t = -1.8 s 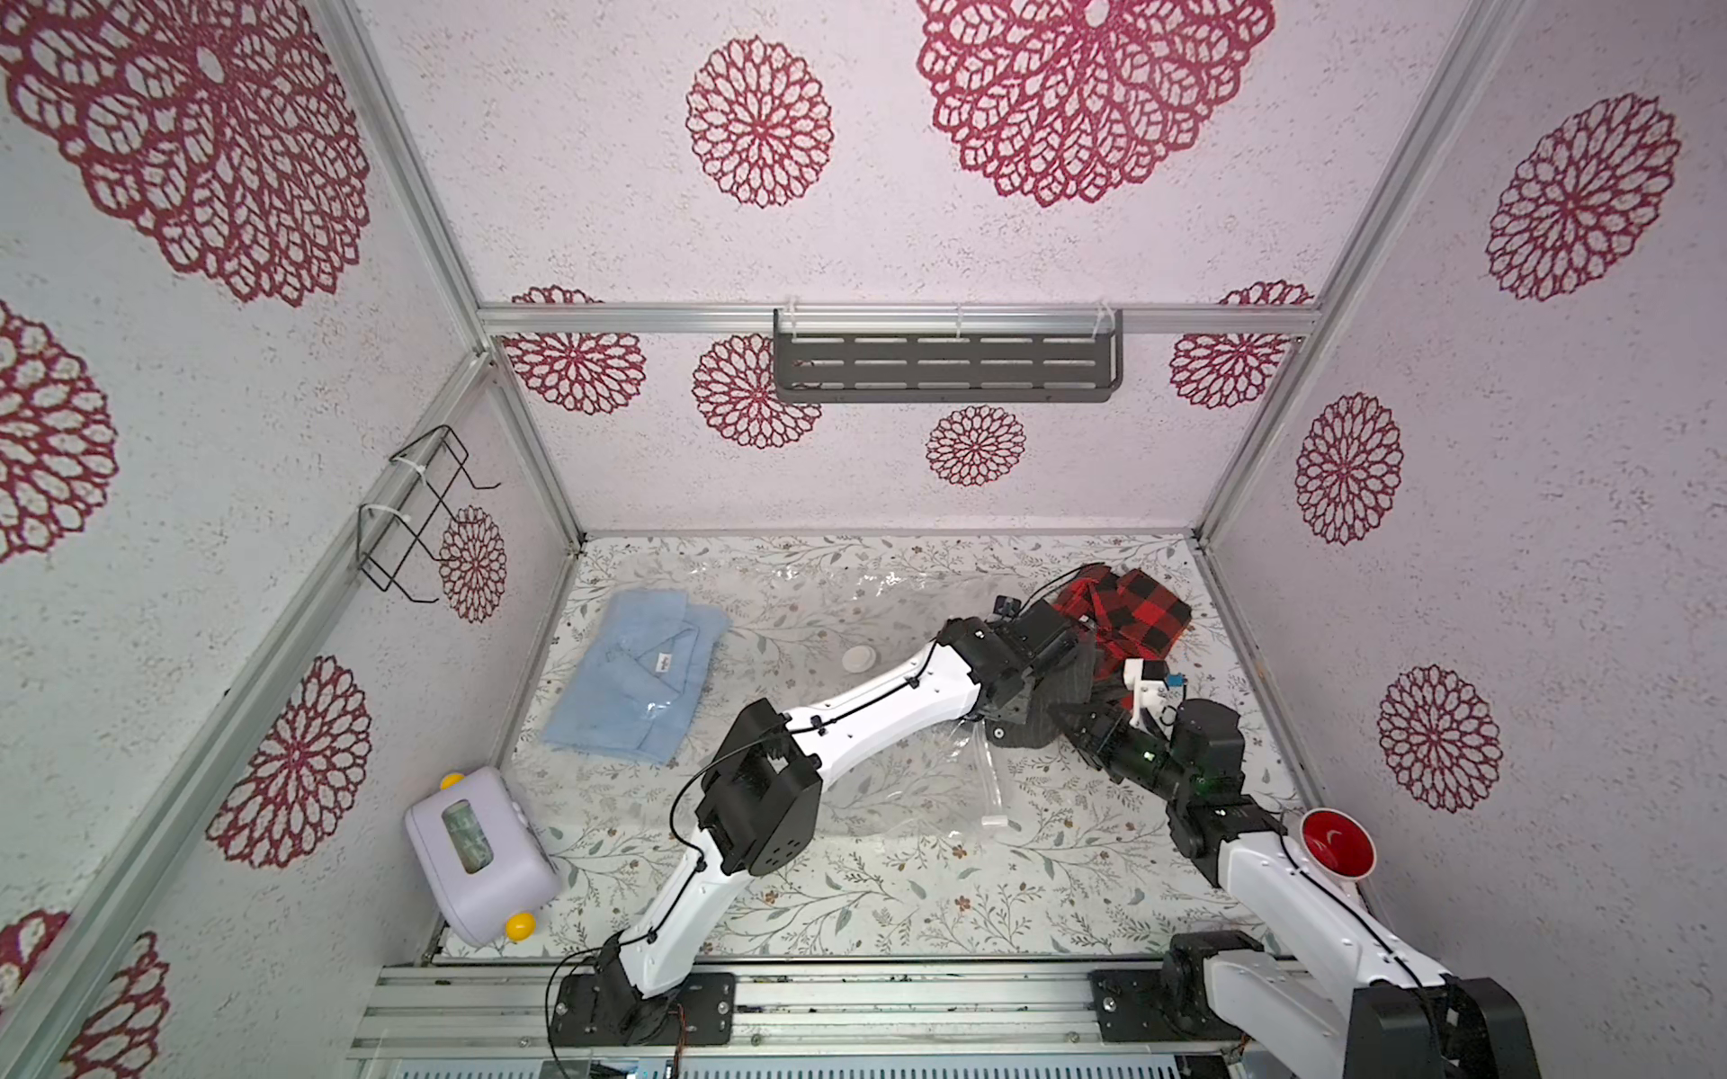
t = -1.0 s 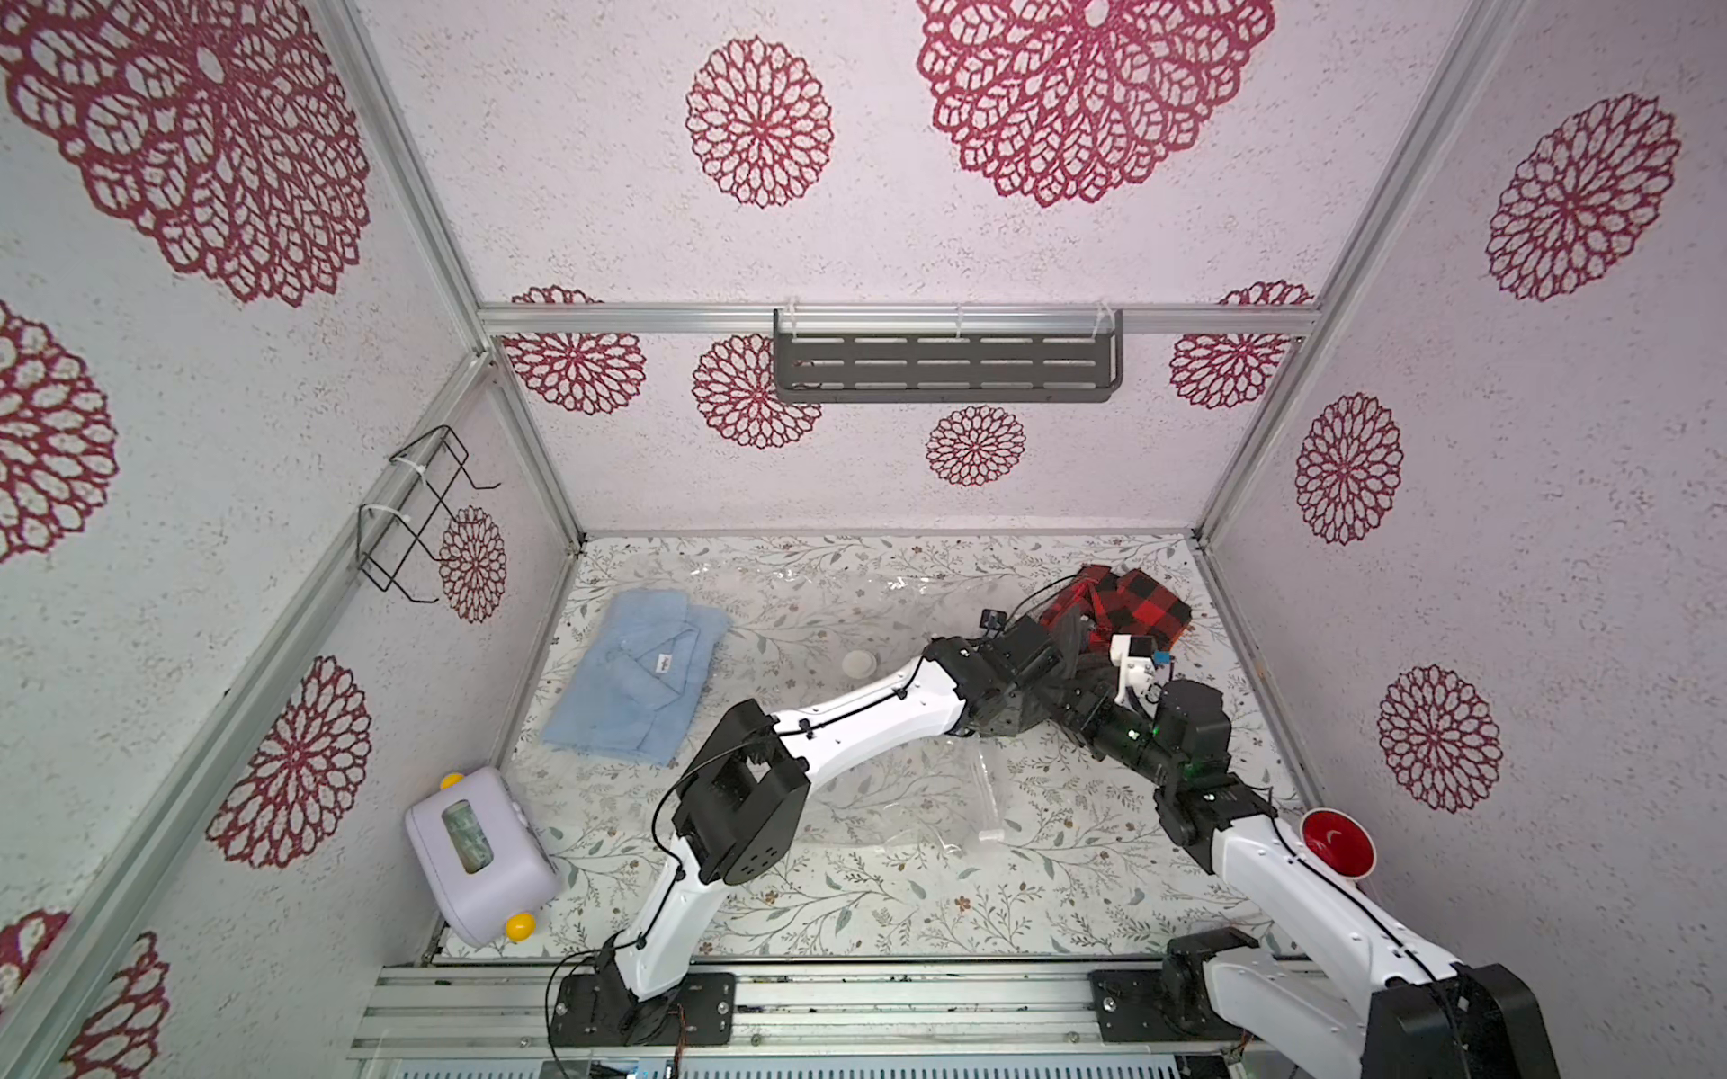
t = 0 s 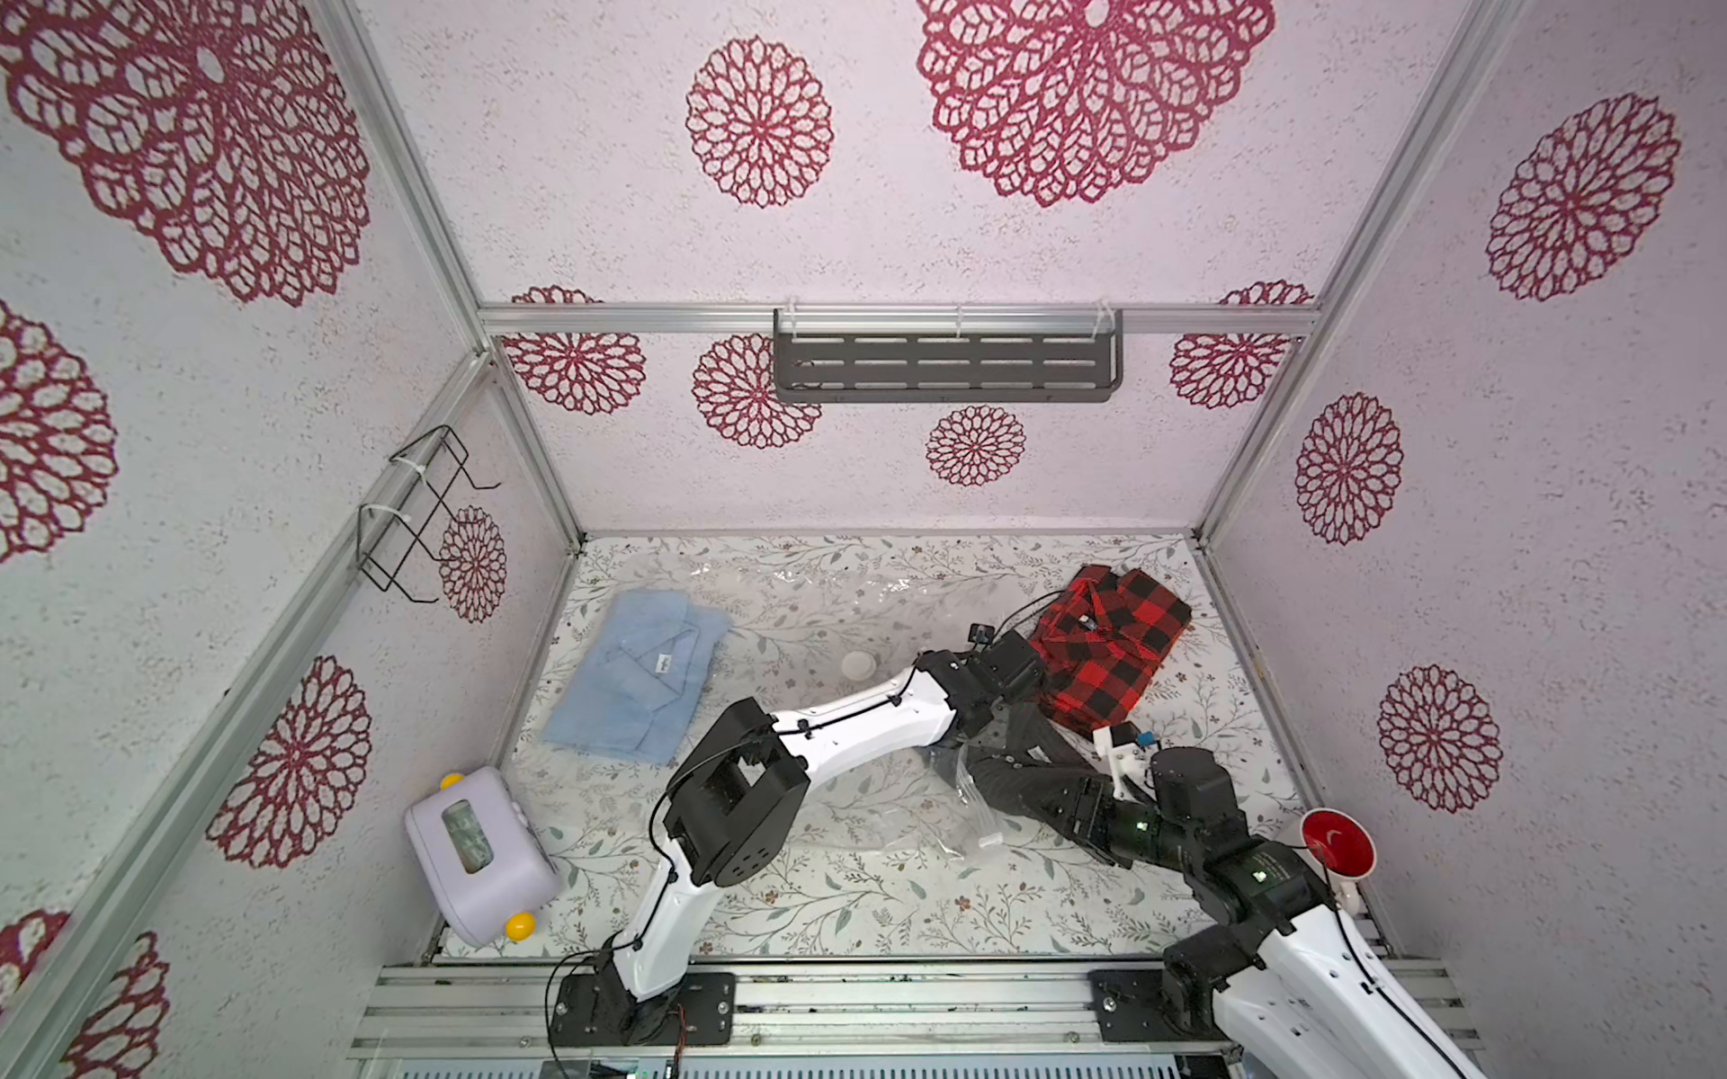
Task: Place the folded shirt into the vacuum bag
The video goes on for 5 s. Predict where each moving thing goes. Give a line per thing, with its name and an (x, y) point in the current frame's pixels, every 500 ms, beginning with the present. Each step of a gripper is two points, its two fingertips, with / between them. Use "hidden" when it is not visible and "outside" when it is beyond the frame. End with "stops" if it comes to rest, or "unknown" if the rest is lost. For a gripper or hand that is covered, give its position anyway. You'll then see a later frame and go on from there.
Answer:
dark gray folded shirt: (1023, 758) (1015, 770) (998, 765) (986, 760) (990, 758) (990, 758) (990, 758) (990, 758) (991, 759) (994, 755) (996, 726)
clear plastic vacuum bag: (777, 701) (770, 700) (753, 695) stops
robot's left gripper: (967, 720)/(969, 720) (957, 715)/(959, 715) (930, 708)/(932, 708) (899, 689)/(901, 690) (906, 693)/(909, 694) (929, 683)/(931, 684) (932, 690)/(934, 690) stops
robot's right gripper: (1023, 799)/(1047, 817) (1009, 799)/(1025, 810) (984, 826)/(1000, 835) (994, 734)/(1014, 743) (1027, 678)/(1047, 695) (1092, 668)/(1115, 688) (983, 630)/(1016, 636) (934, 674)/(967, 668) (944, 689)/(955, 686) (958, 675)/(960, 675) (968, 633)/(971, 634)

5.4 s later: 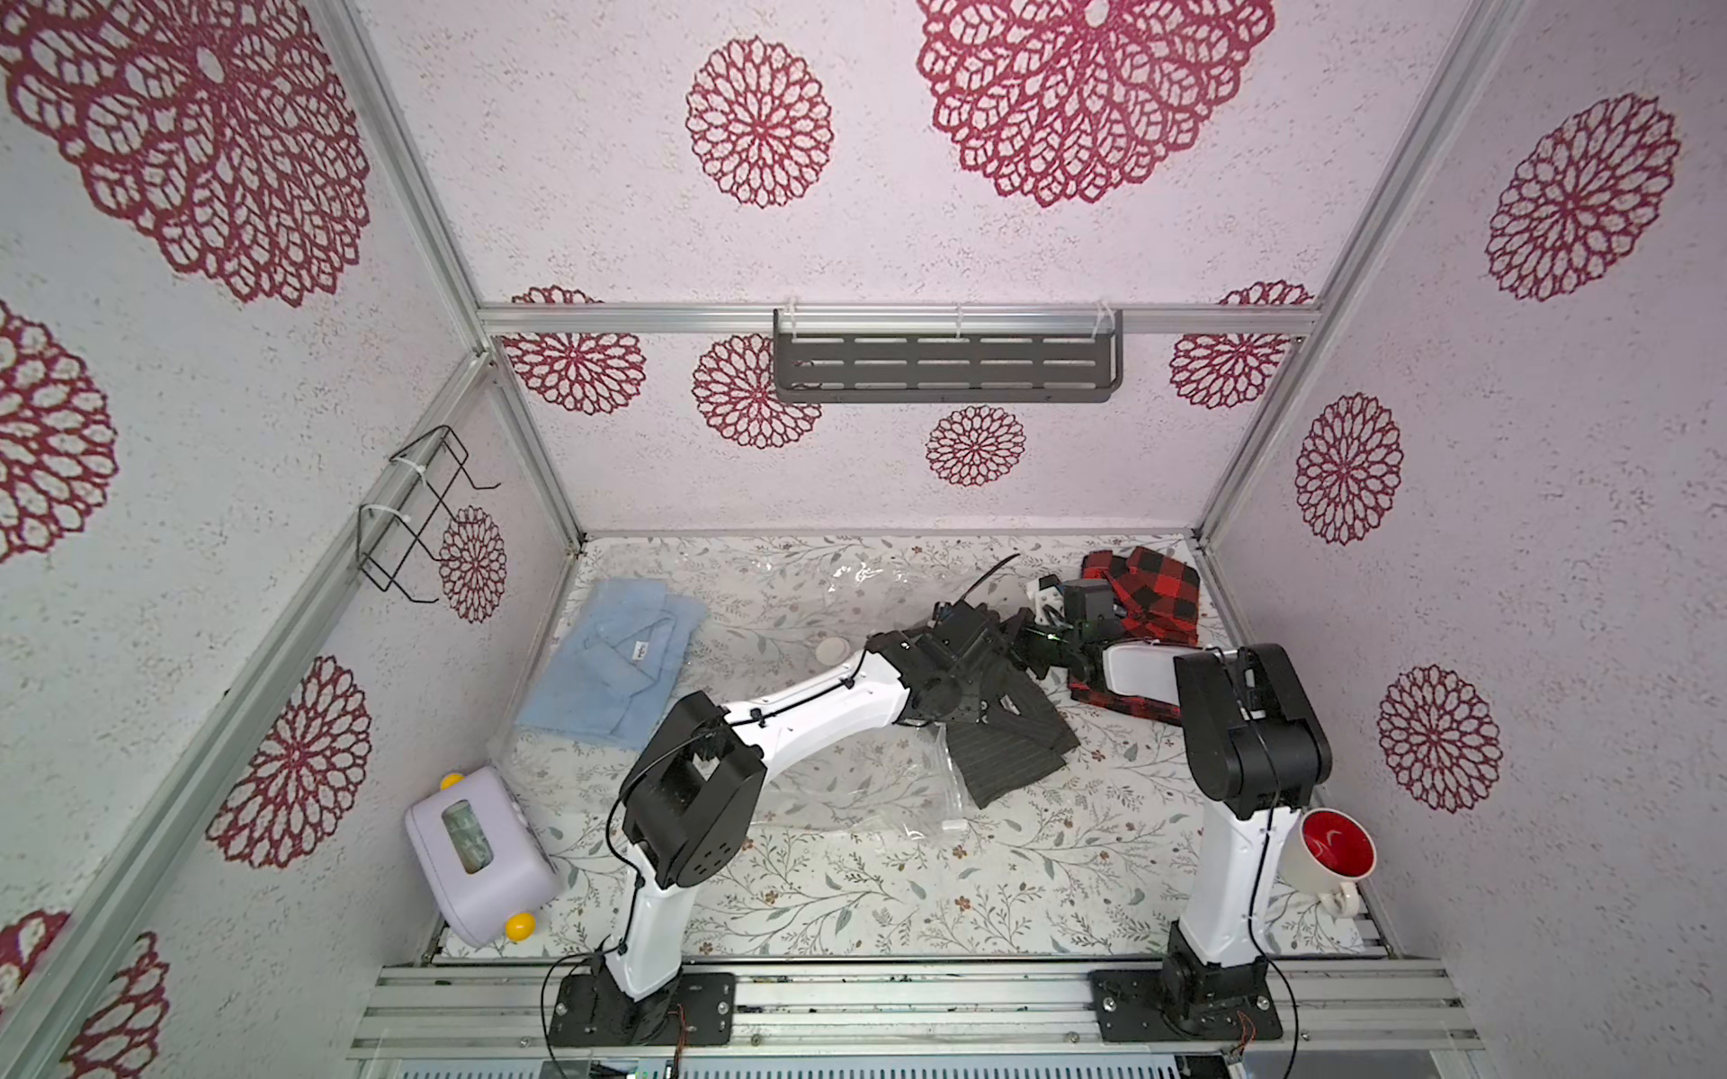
dark gray folded shirt: (998, 712) (998, 708) (999, 708) (1000, 709) (1001, 711) (996, 699) (990, 681) (990, 669) (990, 664) (980, 664) (977, 672)
robot's right gripper: (978, 634)/(982, 638) (1008, 643)/(1049, 660) (1018, 758)/(1056, 779) (1006, 767)/(1037, 797) (1010, 764)/(1026, 786) (1022, 759)/(1023, 761) (1007, 705)/(1008, 706) (997, 666)/(998, 668) (985, 644)/(987, 645) (971, 648)/(972, 650) (983, 675)/(986, 676)

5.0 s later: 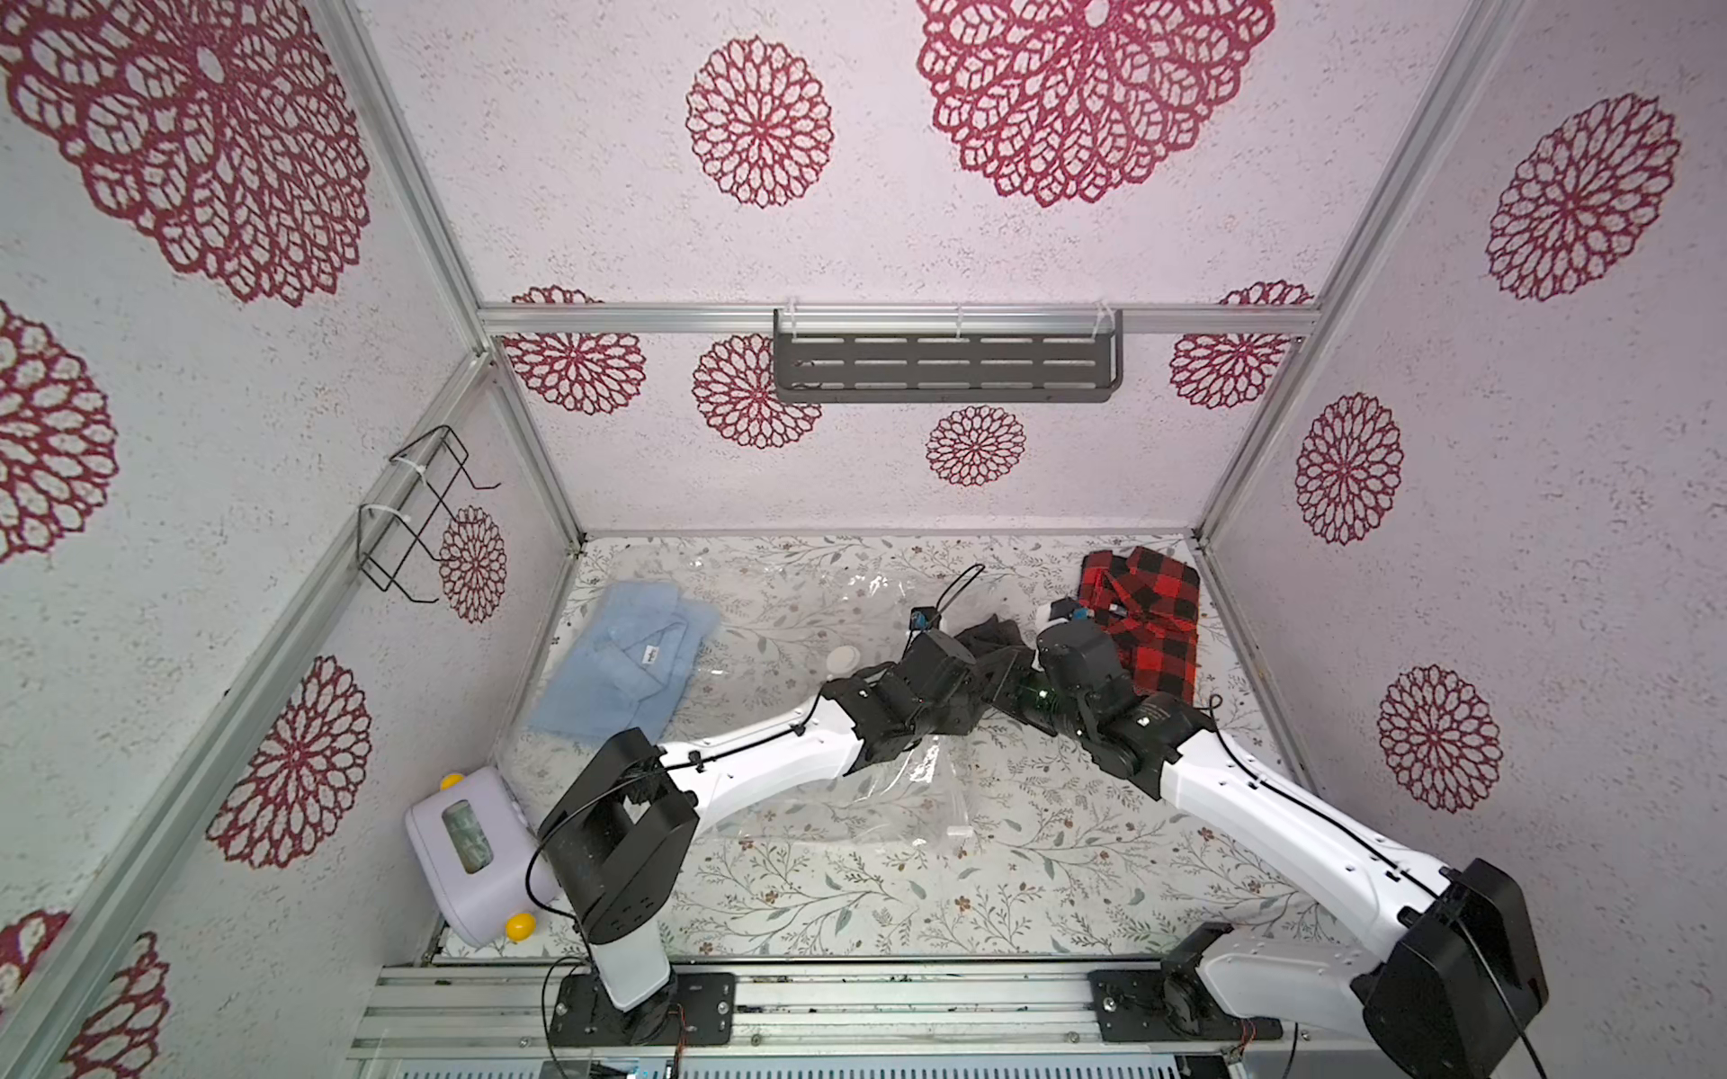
dark gray folded shirt: (977, 672) (993, 681) (991, 706) (990, 716) (989, 719) (985, 726) (977, 723) (952, 733) (922, 738) stops
robot's left gripper: (954, 697)/(956, 697) (966, 689)/(968, 689) (978, 700)/(980, 700) (977, 706)/(979, 706) (979, 707)/(982, 707) (985, 712)/(987, 713) (985, 713)/(987, 713) (991, 699)/(993, 700) (995, 699)/(997, 699) stops
robot's right gripper: (983, 675)/(986, 676) (1024, 693)/(1027, 694) (998, 746)/(1000, 748) (1000, 760)/(1034, 780) (1047, 759)/(1096, 795) (1020, 753)/(1041, 773) (1011, 734)/(1013, 737) (969, 743)/(971, 746) (944, 756)/(946, 759) (965, 732)/(987, 753) (992, 730)/(1013, 748)

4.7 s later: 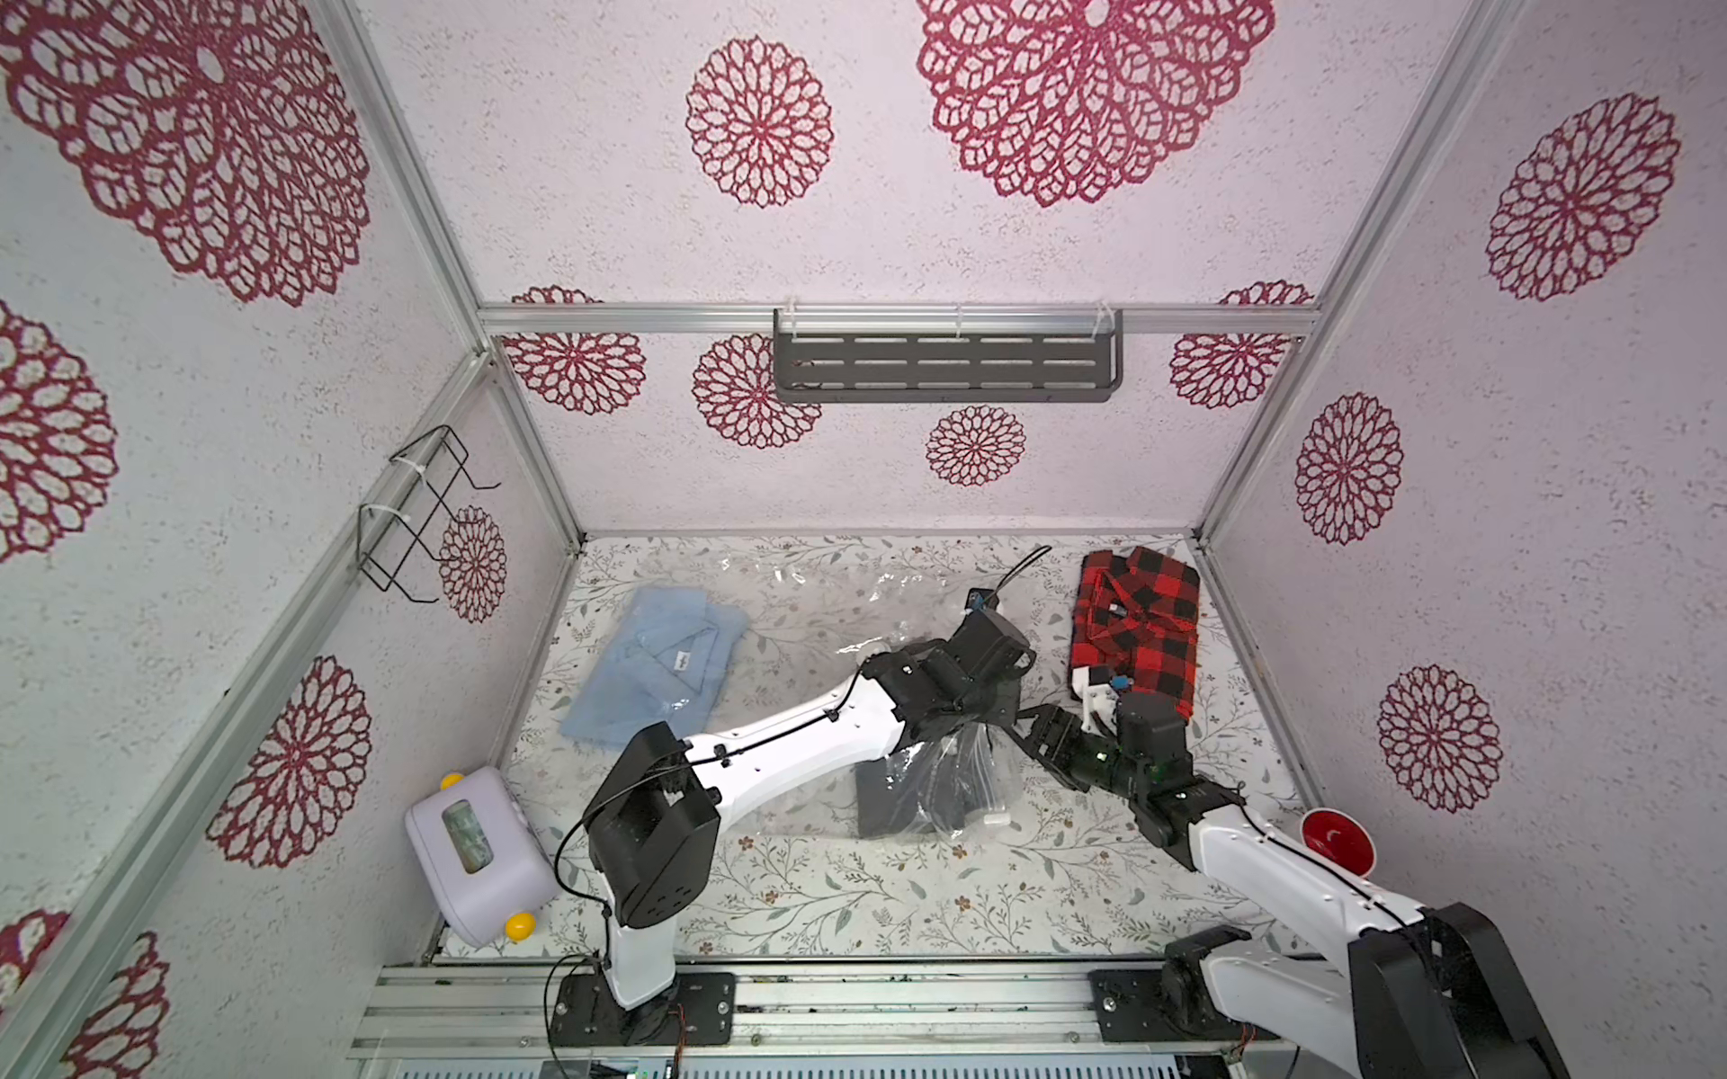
dark gray folded shirt: (925, 739) (928, 739) (928, 739) (928, 739) (888, 745) (866, 726) (847, 699) (842, 704) (792, 679) (769, 669) (771, 669)
robot's left gripper: (998, 686)/(1001, 687) (1008, 699)/(1010, 699) (1010, 707)/(1012, 707) (1009, 705)/(1011, 706) (1014, 702)/(1016, 702) (1013, 700)/(1015, 701) (980, 682)/(982, 682) (994, 656)/(996, 656) (1004, 659)/(1007, 660) (983, 650)/(985, 650) (961, 638)/(963, 639)
robot's right gripper: (998, 720)/(1022, 742) (985, 728)/(1006, 745) (1012, 742)/(1038, 757) (975, 731)/(1007, 750) (942, 748)/(950, 754) (919, 731)/(921, 733) (885, 696)/(886, 697) (888, 709)/(889, 711) (833, 689)/(835, 690) (815, 678)/(818, 683) (892, 694)/(907, 713)

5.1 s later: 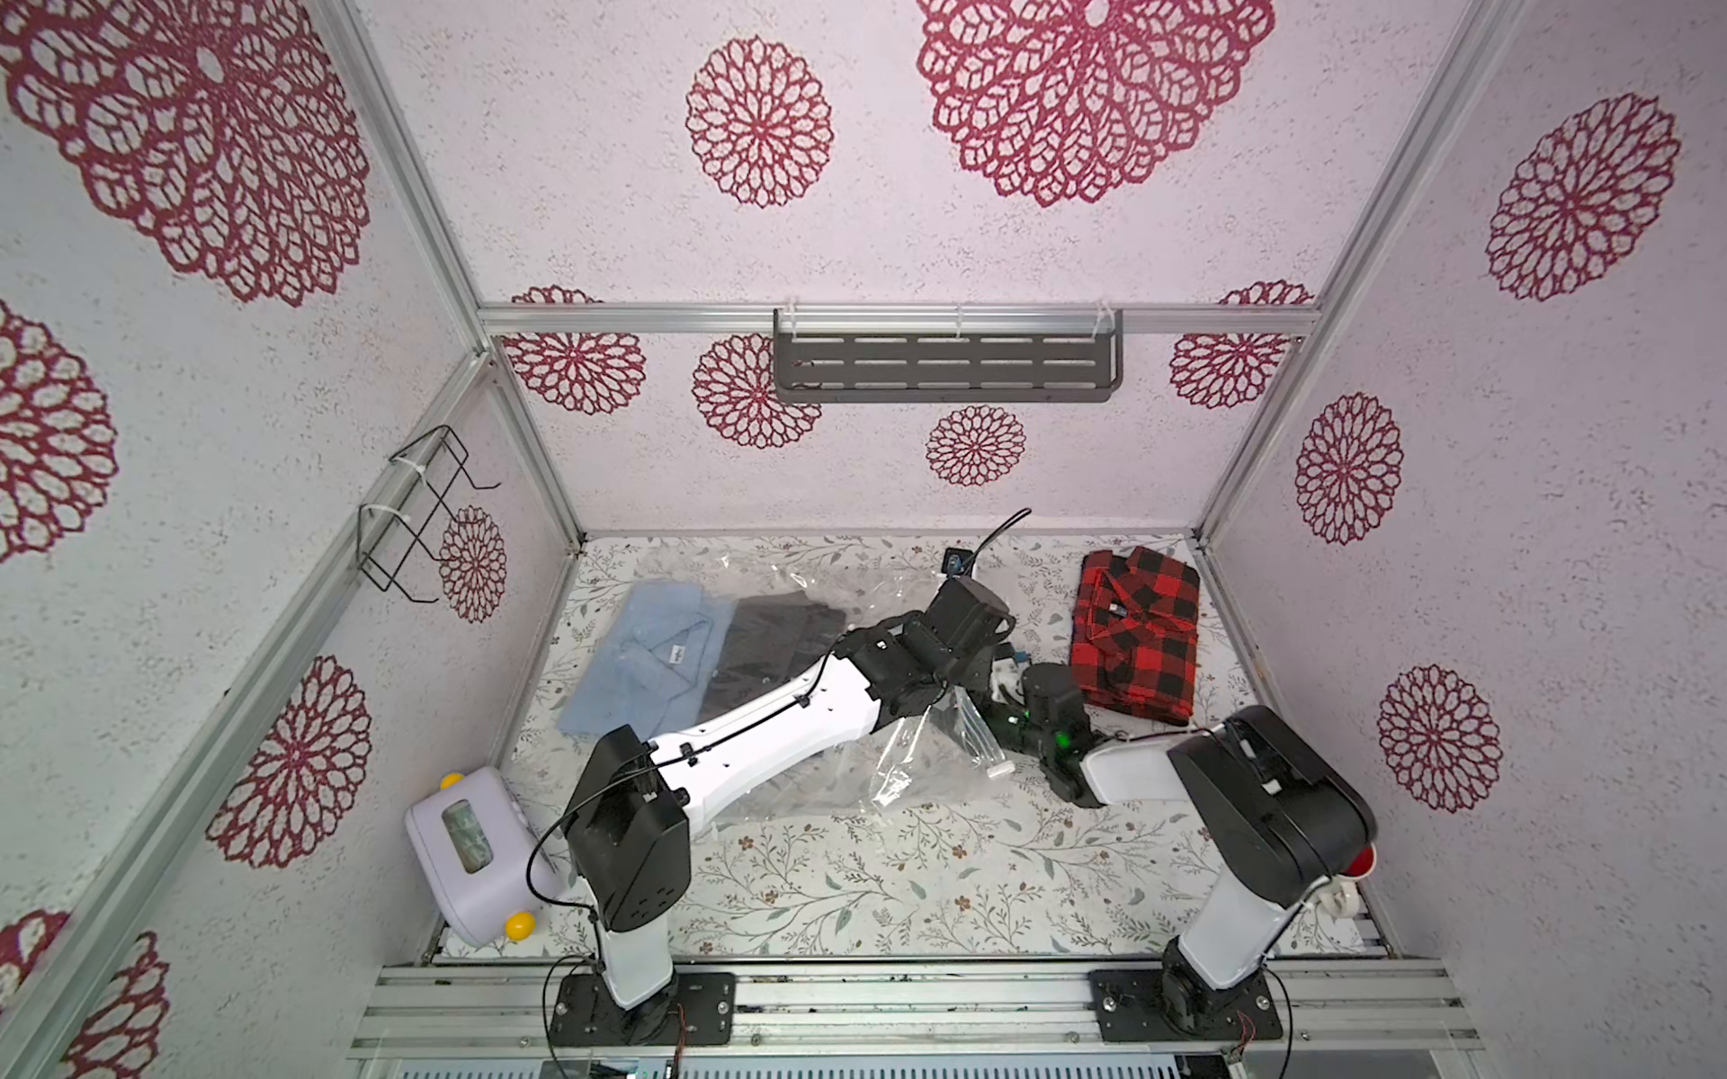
dark gray folded shirt: (772, 669) (772, 666) (774, 664) (772, 661) (731, 641) stops
red plaid folded shirt: (1133, 631) (1133, 631) (1133, 631) (1133, 631) (1133, 631) (1133, 631) (1133, 633) (1110, 688) (1106, 708) stops
clear plastic vacuum bag: (783, 680) (785, 682) (788, 691) (783, 691) (747, 675) stops
light blue folded shirt: (645, 661) (645, 661) (645, 661) (642, 661) (604, 656) stops
robot's left gripper: (960, 637)/(963, 637) (970, 647)/(972, 647) (987, 684)/(989, 684) (967, 684)/(969, 684) (919, 642)/(921, 642) (938, 652)/(940, 652) (941, 663)/(943, 663) (933, 689)/(935, 689) (954, 681)/(955, 681) stops
robot's right gripper: (915, 698)/(931, 717) (1019, 679)/(1041, 698) (1031, 750)/(1053, 774) (993, 746)/(993, 747) (983, 694)/(1001, 709) (1060, 634)/(1104, 651) (1047, 661)/(1088, 673) (1046, 753)/(1085, 766) (1057, 695)/(1101, 705) (1035, 683)/(1079, 685) (1024, 682)/(1069, 678)

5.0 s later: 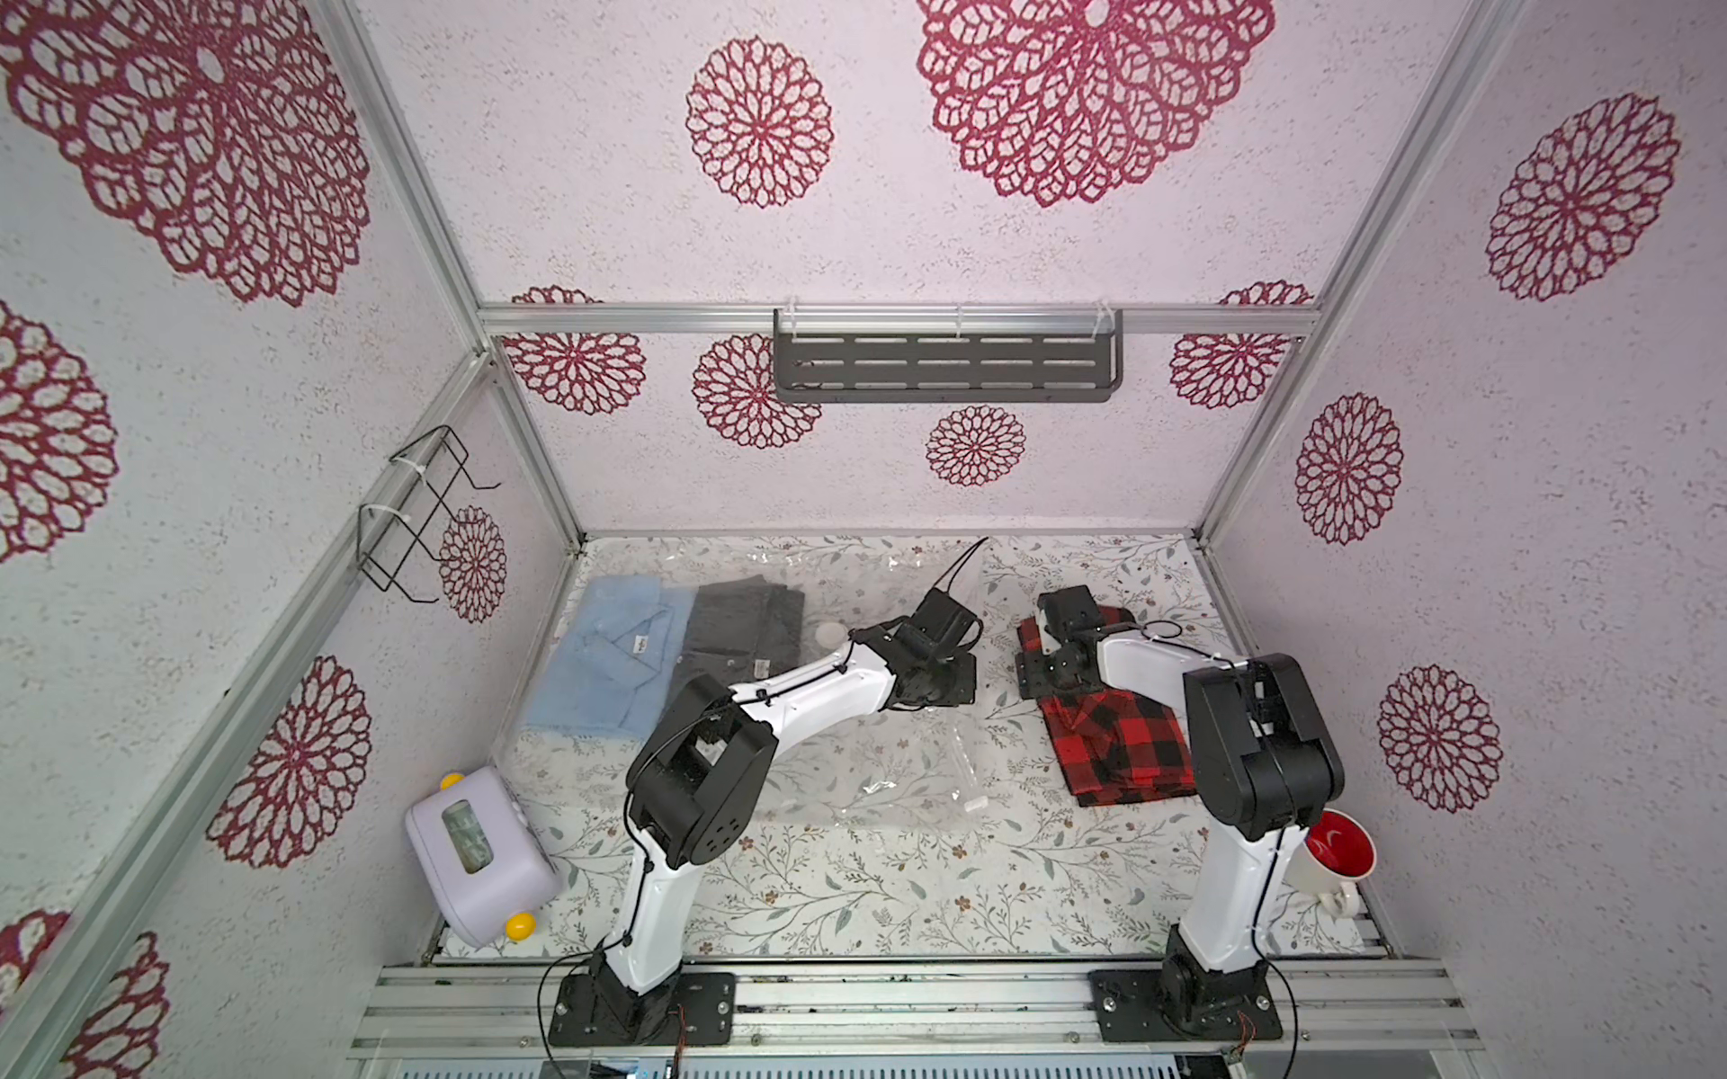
red plaid folded shirt: (1106, 709) (1096, 709) (1104, 718) (1123, 728) (1090, 727) (1066, 726) (1063, 722) (1063, 718) (1050, 710) stops
light blue folded shirt: (607, 655) (618, 655) (629, 658) stops
robot's left gripper: (961, 690)/(963, 690) (975, 686)/(977, 686) (986, 700)/(988, 700) (988, 704)/(990, 704) (990, 704)/(992, 704) (989, 704)/(991, 704) (991, 681)/(993, 681) (1001, 702)/(1003, 702) (1000, 712)/(1001, 712) stops
robot's right gripper: (1024, 682)/(1069, 678) (1032, 679)/(1048, 678) (1045, 697)/(1050, 697) (1071, 691)/(1076, 693) (1051, 672)/(1055, 674) (1004, 688)/(1007, 690) (997, 704)/(1000, 706) (996, 683)/(999, 685) (983, 675)/(996, 681) (992, 686)/(1018, 698) (1005, 699)/(1036, 710)

